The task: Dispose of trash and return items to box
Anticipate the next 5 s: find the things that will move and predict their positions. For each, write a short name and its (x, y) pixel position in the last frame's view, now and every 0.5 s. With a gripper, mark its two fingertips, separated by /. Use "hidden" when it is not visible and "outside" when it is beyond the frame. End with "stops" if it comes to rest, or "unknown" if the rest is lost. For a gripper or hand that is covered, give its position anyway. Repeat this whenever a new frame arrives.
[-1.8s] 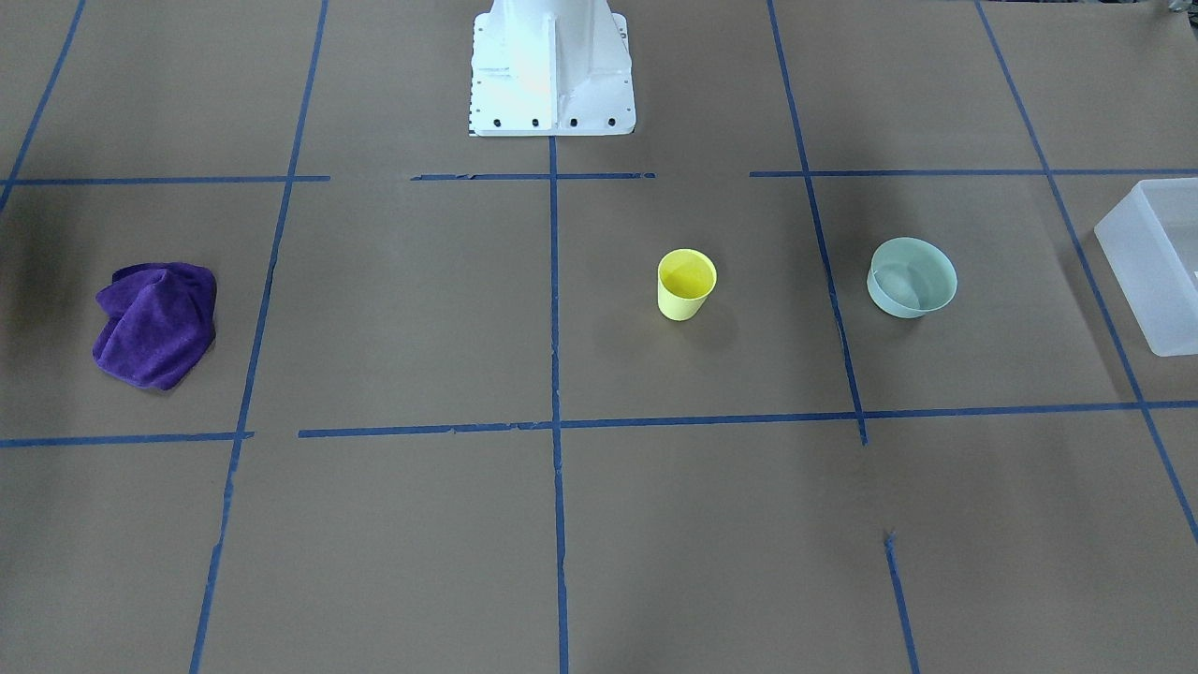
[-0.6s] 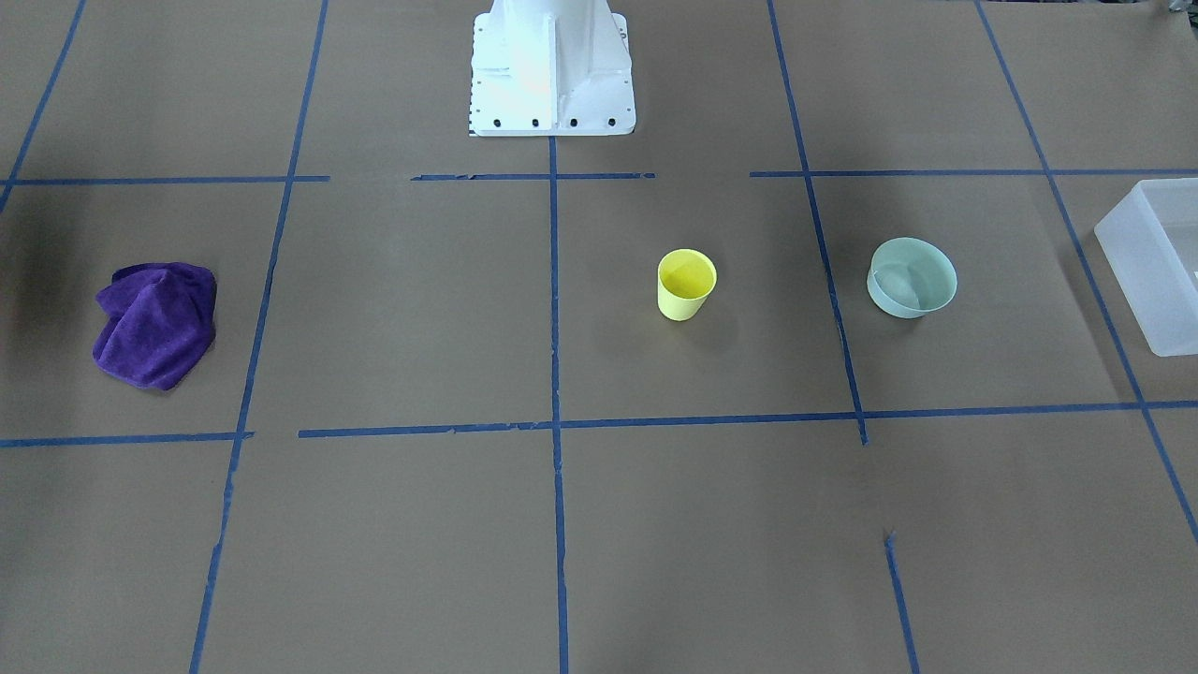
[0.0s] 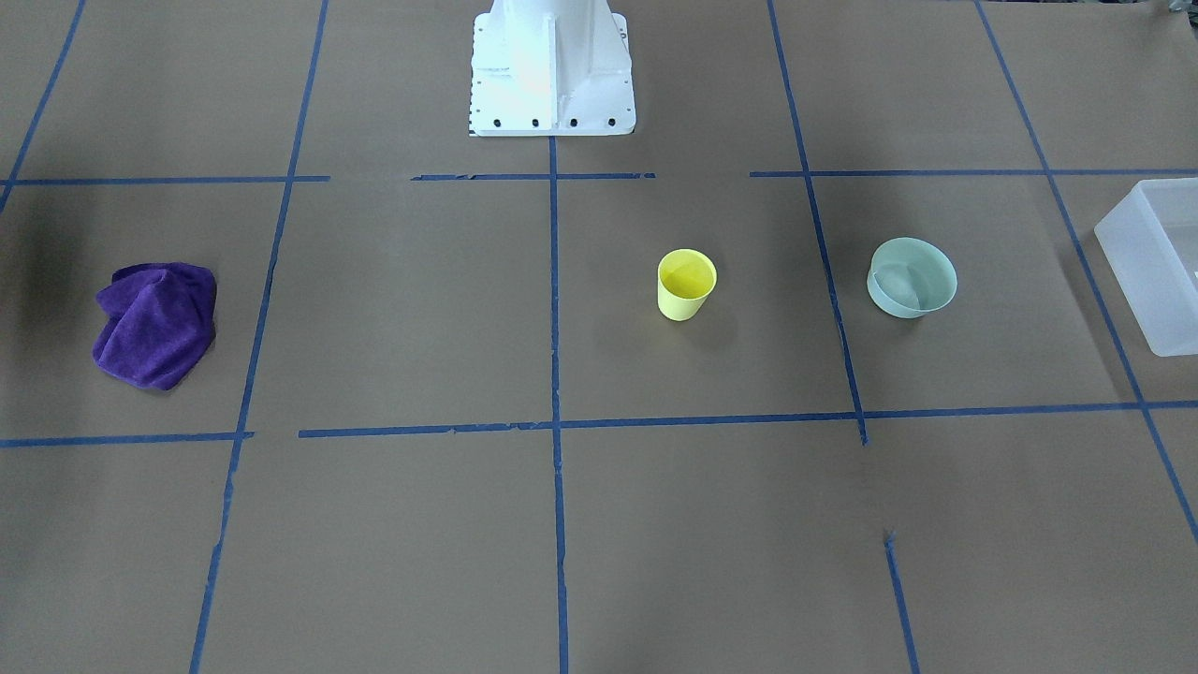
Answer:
yellow cup: (685, 285) (685, 285) (685, 285) (685, 285) (685, 285) (685, 285) (681, 275) (707, 264) (753, 252) (1008, 229) hidden
robot's left gripper: outside (1162, 252)/(1091, 230) (903, 250)/(841, 235) (797, 271)/(736, 263) (766, 277)/(706, 270) (748, 278)/(689, 271) (714, 279)/(686, 276) (691, 267)/(688, 266) (759, 262)/(756, 261) (1026, 245)/(1022, 244) outside

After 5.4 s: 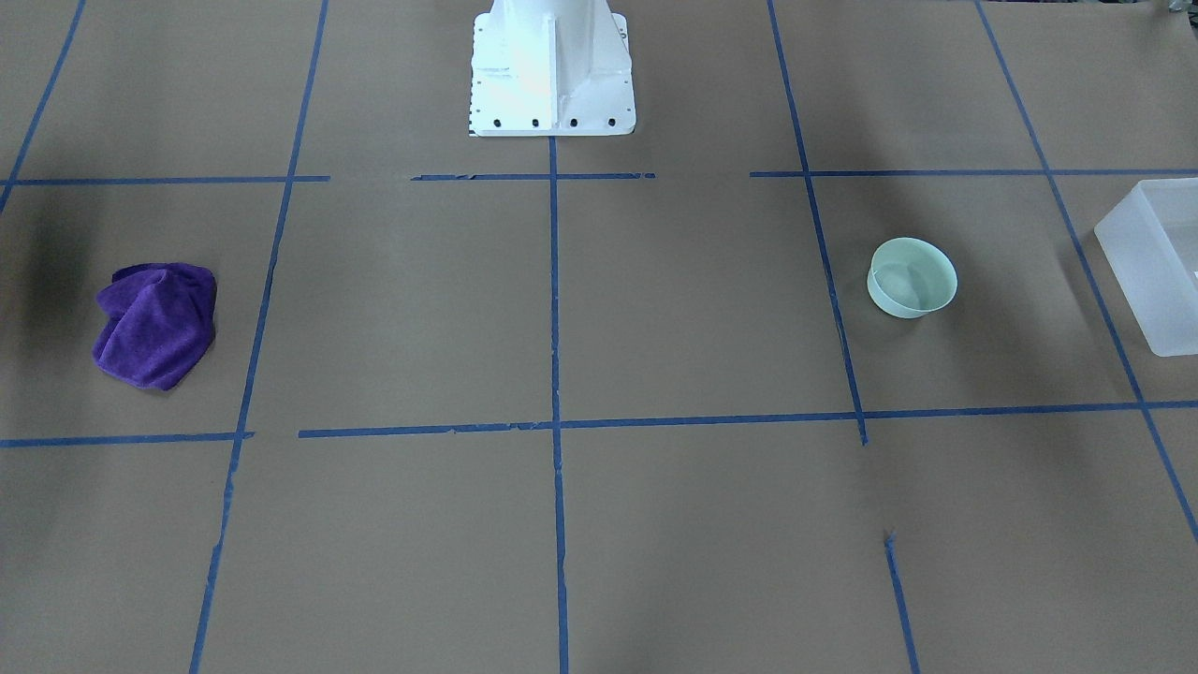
purple cloth: (155, 324) (155, 324) (155, 324) (155, 324) (155, 324) (155, 324) (154, 324) (153, 324) (129, 320) hidden hidden
robot's left gripper: outside outside outside outside outside outside outside outside/(1147, 252) (1070, 270)/(1016, 256) (1041, 270)/(990, 259) (1033, 282)/(980, 274)
robot's right gripper: outside outside outside outside (15, 349)/outside (161, 319)/(105, 318) (195, 308)/(149, 299) (165, 299)/(160, 297) outside outside outside

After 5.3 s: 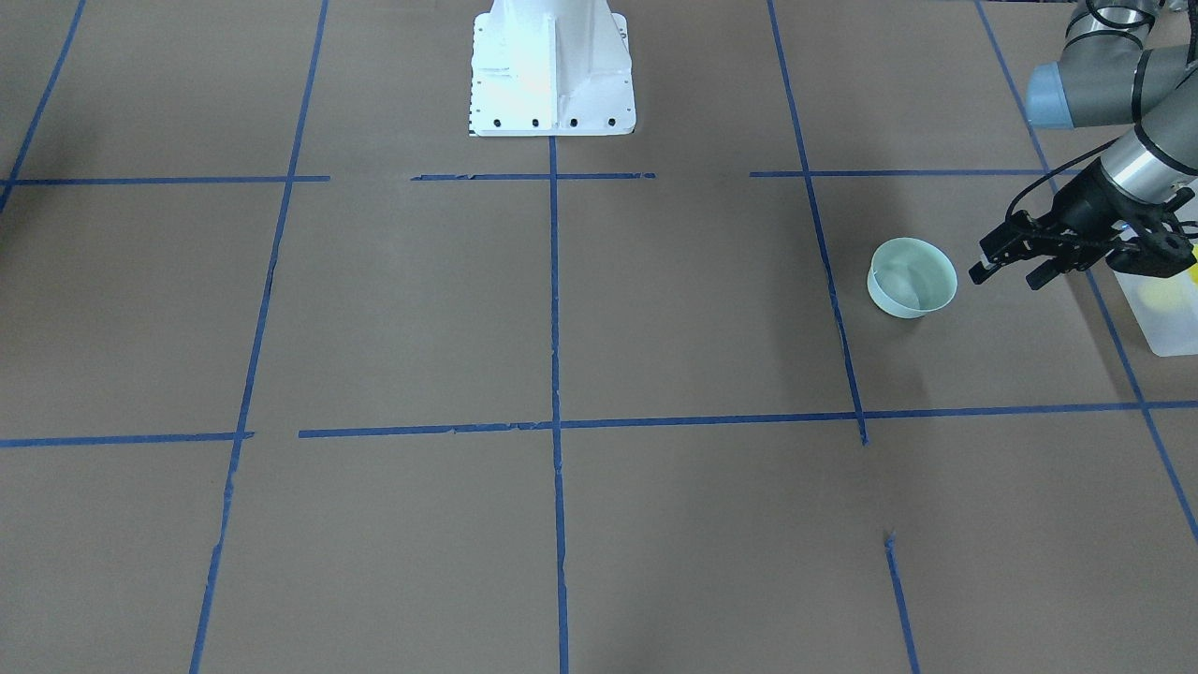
robot's left gripper: (1027, 285)/(973, 279) (986, 286)/(932, 285) (973, 276)/(921, 277) (958, 273)/(913, 274) (943, 277)/(923, 277) (933, 273)/(932, 273) (1072, 254)/(1070, 253) outside outside outside outside

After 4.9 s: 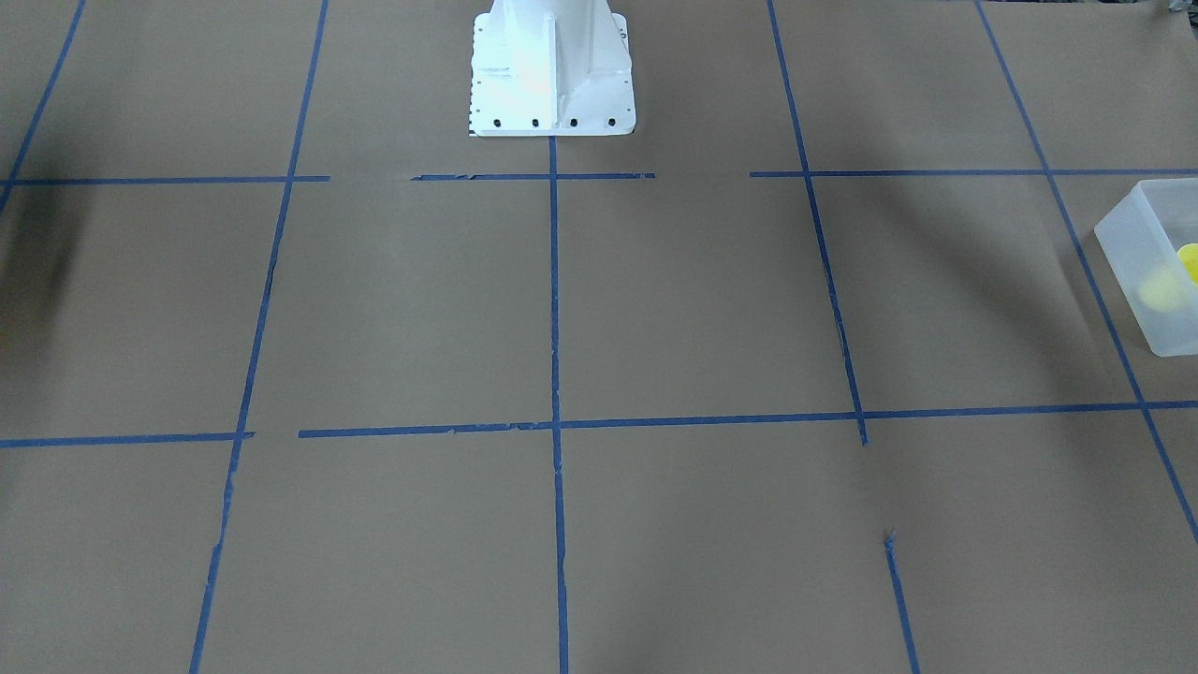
robot's left gripper: outside outside (1133, 261)/(1060, 252) (1076, 254)/(1005, 243) (1148, 253)/(1073, 236) outside/(1187, 230) outside outside/(1196, 229) stops

